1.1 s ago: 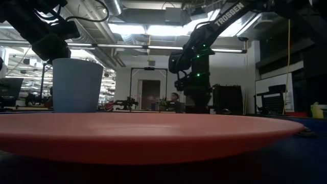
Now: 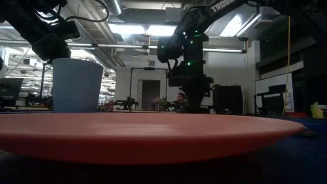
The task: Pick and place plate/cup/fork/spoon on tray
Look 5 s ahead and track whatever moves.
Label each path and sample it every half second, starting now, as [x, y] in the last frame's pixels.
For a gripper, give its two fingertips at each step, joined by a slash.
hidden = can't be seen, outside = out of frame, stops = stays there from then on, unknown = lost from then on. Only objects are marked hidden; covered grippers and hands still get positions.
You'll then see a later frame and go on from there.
spoon with wooden handle: hidden hidden hidden [222, 82] [278, 101] [307, 122] [299, 137] stops
robot's left gripper: [81, 76]/[81, 76] [81, 76]/[81, 76] [81, 76]/[81, 76] [81, 76]/[81, 76] [80, 76]/[80, 76] [80, 76]/[80, 76] [80, 76]/[80, 76] [80, 76]/[80, 76] [80, 76]/[80, 76] [79, 76]/[79, 76] [91, 58]/[91, 58]
robot's right gripper: [192, 112]/[195, 111] [202, 130]/[205, 129] [200, 126]/[202, 126] [205, 76]/[208, 76] [272, 78]/[281, 78] [295, 145]/[305, 145] [272, 153]/[299, 155] [270, 142]/[295, 144] [246, 62]/[273, 68] outside outside

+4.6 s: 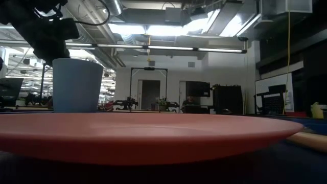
robot's left gripper: [76, 75]/[76, 75] [92, 55]/[92, 55] [101, 32]/[101, 32] [105, 33]/[105, 33] [107, 39]/[107, 39] [107, 40]/[107, 40] [108, 40]/[108, 40] [101, 49]/[101, 49] [101, 48]/[101, 48] [100, 52]/[100, 52] [100, 52]/[100, 52]
robot's right gripper: outside outside outside outside outside outside outside [305, 6]/[290, 15] [278, 47]/[269, 52] [283, 47]/[273, 52] [283, 46]/[273, 51]

